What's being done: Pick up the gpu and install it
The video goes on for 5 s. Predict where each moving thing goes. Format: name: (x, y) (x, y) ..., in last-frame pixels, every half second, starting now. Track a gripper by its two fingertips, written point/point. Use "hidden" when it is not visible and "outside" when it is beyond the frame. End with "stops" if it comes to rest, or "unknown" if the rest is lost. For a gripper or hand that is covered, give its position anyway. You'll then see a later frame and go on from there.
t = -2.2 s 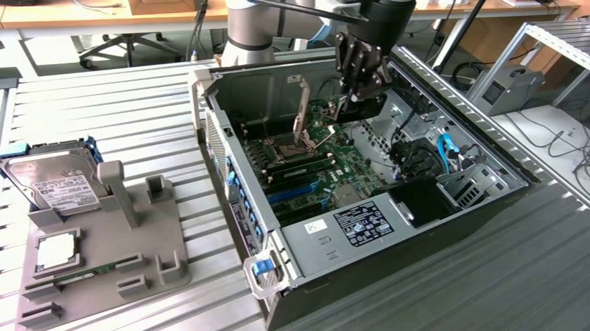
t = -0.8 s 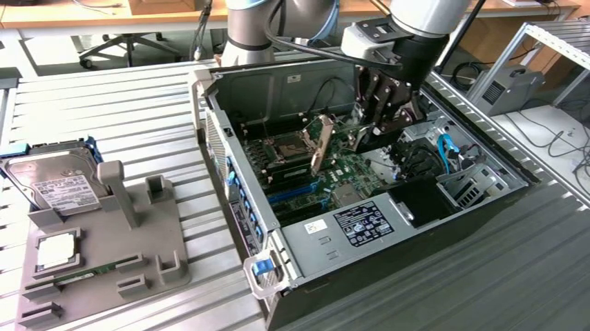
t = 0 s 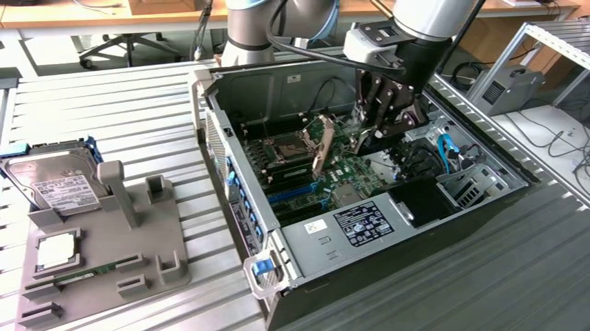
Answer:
graphics card with metal bracket: (365, 141) (366, 142) (368, 144) (370, 147) (371, 150) (372, 152) (373, 154) (375, 155) (376, 157) stops
gripper: (411, 137)/(417, 144) (413, 139)/(418, 146) (414, 141)/(419, 148) (415, 143)/(420, 150) (416, 145)/(422, 152) (417, 146)/(423, 154) (418, 148)/(424, 156) (419, 150)/(425, 158) (420, 152)/(426, 159) stops

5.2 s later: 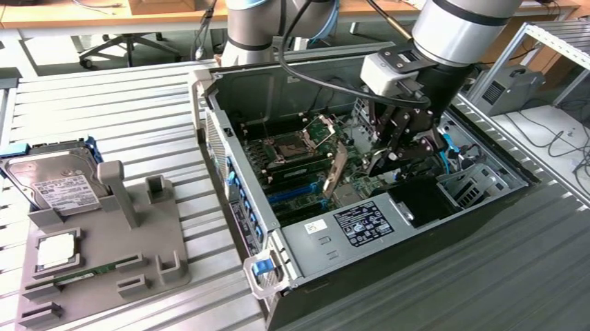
graphics card with metal bracket: (379, 162) (381, 164) (383, 167) (384, 168) (386, 171) stops
gripper: (423, 156)/(429, 164) (424, 158)/(430, 166) (426, 161)/(432, 168) (427, 162)/(433, 170) (428, 165)/(434, 173) (429, 167)/(435, 175) stops

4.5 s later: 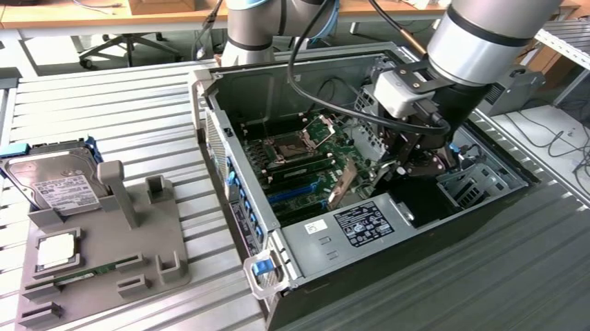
graphics card with metal bracket: (388, 175) (387, 173) (384, 171) (382, 169) (379, 165) (375, 162) (371, 160) (367, 157) (362, 154) stops
gripper: (432, 172)/(439, 180) (431, 170)/(437, 178) (428, 167)/(435, 175) (426, 164)/(432, 172) (423, 161)/(429, 168) (421, 158)/(427, 166) (419, 156)/(425, 164) (415, 152)/(421, 160) (409, 149)/(414, 156) stops

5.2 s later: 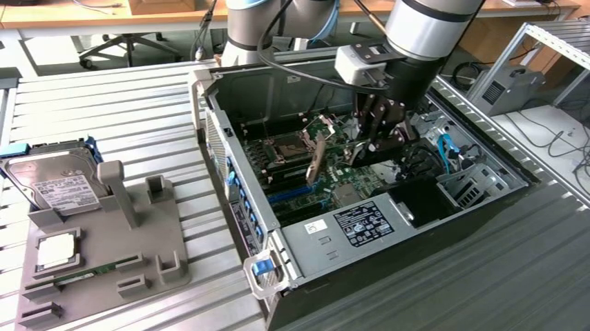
graphics card with metal bracket: (360, 152) (359, 152) (357, 152) (355, 152) (353, 152) (351, 152) (349, 153) (348, 152) (346, 151) stops
gripper: (407, 149)/(411, 156) (406, 149)/(411, 157) (406, 150)/(410, 157) (404, 149)/(408, 156) (402, 148)/(406, 155) (399, 148)/(404, 156) (398, 148)/(402, 156) (397, 149)/(401, 156) (396, 148)/(400, 155) (394, 146)/(398, 153) (391, 147)/(394, 154)

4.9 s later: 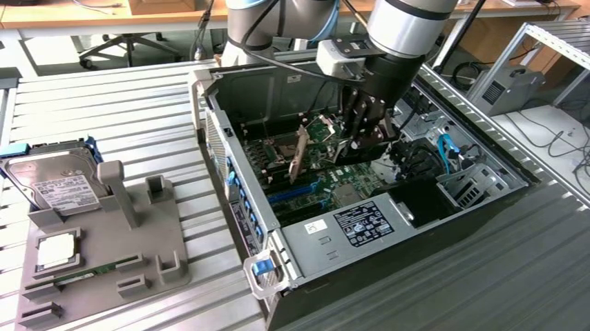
graphics card with metal bracket: (342, 150) (343, 151) (343, 152) (343, 152) (341, 152) (338, 152) (336, 154) (334, 155) (332, 155) stops
gripper: (391, 146)/(395, 154) (390, 147)/(394, 154) (390, 147)/(395, 154) (390, 147)/(395, 154) (390, 147)/(394, 154) (387, 148)/(392, 155) (385, 149)/(389, 156) (383, 150)/(387, 157) stops

